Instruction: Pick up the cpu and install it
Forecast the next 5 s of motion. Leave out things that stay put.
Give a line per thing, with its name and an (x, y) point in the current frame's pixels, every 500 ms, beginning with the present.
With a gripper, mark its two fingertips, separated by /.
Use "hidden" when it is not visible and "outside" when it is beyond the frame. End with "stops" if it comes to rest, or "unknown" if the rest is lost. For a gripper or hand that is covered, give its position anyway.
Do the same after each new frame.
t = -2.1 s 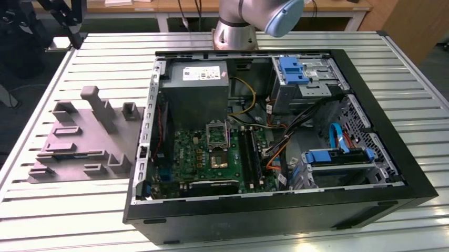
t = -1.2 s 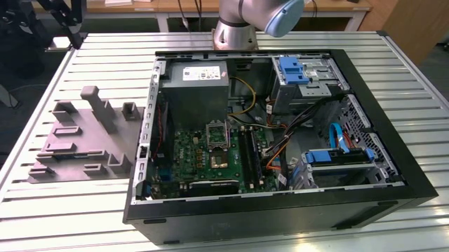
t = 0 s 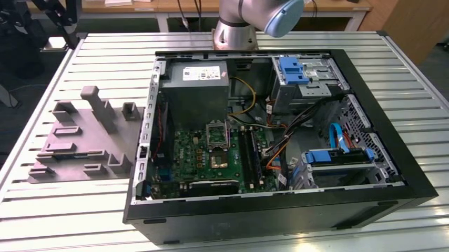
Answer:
silver CPU chip: (56, 43) (56, 43) (58, 43) (60, 43) (61, 43) (61, 43) (62, 43) (63, 43) (65, 43) stops
gripper: (72, 50)/(47, 51) (72, 50)/(47, 51) (74, 50)/(49, 51) (76, 50)/(51, 51) (76, 50)/(51, 51) (77, 50)/(52, 51) (78, 50)/(53, 51) (79, 50)/(54, 51) (80, 50)/(55, 51) stops

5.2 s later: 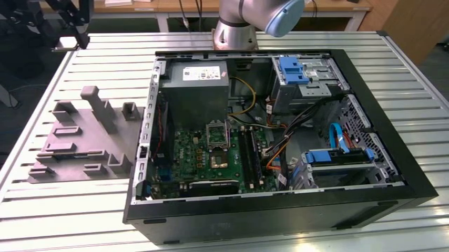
silver CPU chip: (67, 43) (70, 43) (72, 43) (74, 43) (76, 44) (79, 46) (81, 48) (85, 50) (91, 54) (96, 55) (103, 55)
gripper: (83, 50)/(58, 50) (84, 50)/(59, 50) (85, 50)/(60, 50) (89, 50)/(64, 50) (91, 51)/(66, 52) (92, 54)/(67, 55) (95, 55)/(70, 56) (99, 58)/(75, 59) (106, 61)/(82, 62) (113, 61)/(89, 62) (113, 61)/(89, 62)

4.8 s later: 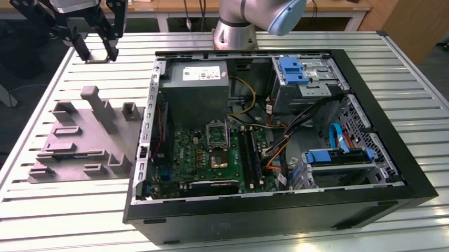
silver CPU chip: (98, 55) (109, 56) (121, 56) (132, 57) (145, 57) (160, 59) (174, 59) (188, 60) (197, 62) (201, 65) (204, 68)
gripper: (113, 61)/(89, 62) (116, 61)/(92, 62) (130, 61)/(106, 62) (145, 62)/(121, 63) (159, 63)/(136, 63) (173, 63)/(150, 64) (187, 64)/(164, 64) (200, 64)/(178, 65) (210, 65)/(188, 66) (210, 70)/(188, 71) (215, 73)/(192, 74)

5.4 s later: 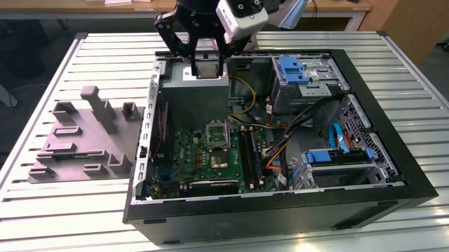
silver CPU chip: (207, 71) (207, 71) (207, 71) (207, 72) (208, 72) (208, 73) (208, 76) (208, 81) (208, 85) (209, 90) (209, 95)
gripper: (219, 74)/(197, 75) (220, 74)/(198, 75) (220, 75)/(198, 76) (220, 75)/(198, 76) (220, 75)/(198, 76) (220, 76)/(198, 77) (220, 79)/(198, 80) (221, 83)/(199, 84) (221, 89)/(199, 90) (221, 93)/(200, 94) (221, 99)/(200, 100)

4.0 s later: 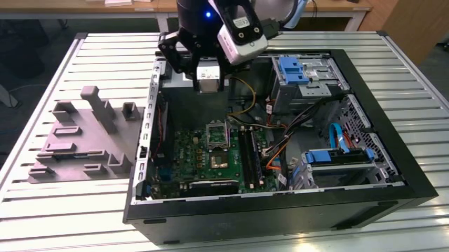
silver CPU chip: (208, 85) (209, 90) (209, 95) (209, 99) (209, 100) (209, 100) (209, 100) (209, 102) (209, 105) stops
gripper: (221, 89)/(199, 90) (221, 93)/(200, 94) (221, 99)/(200, 100) (222, 102)/(201, 103) (222, 103)/(201, 104) (222, 103)/(201, 104) (222, 103)/(201, 104) (222, 105)/(201, 106) (221, 108)/(201, 109) stops

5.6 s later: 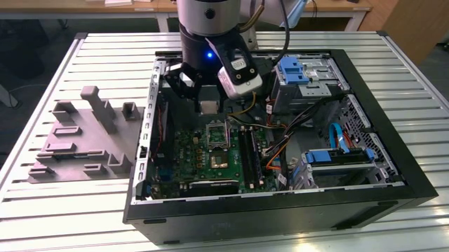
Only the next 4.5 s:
silver CPU chip: (209, 107) (209, 109) (209, 112) (210, 116) (211, 120) (212, 122) stops
gripper: (221, 111)/(201, 111) (221, 112)/(201, 113) (221, 115)/(202, 116) (222, 120)/(202, 121) (224, 124)/(205, 124) (224, 126)/(205, 127) stops

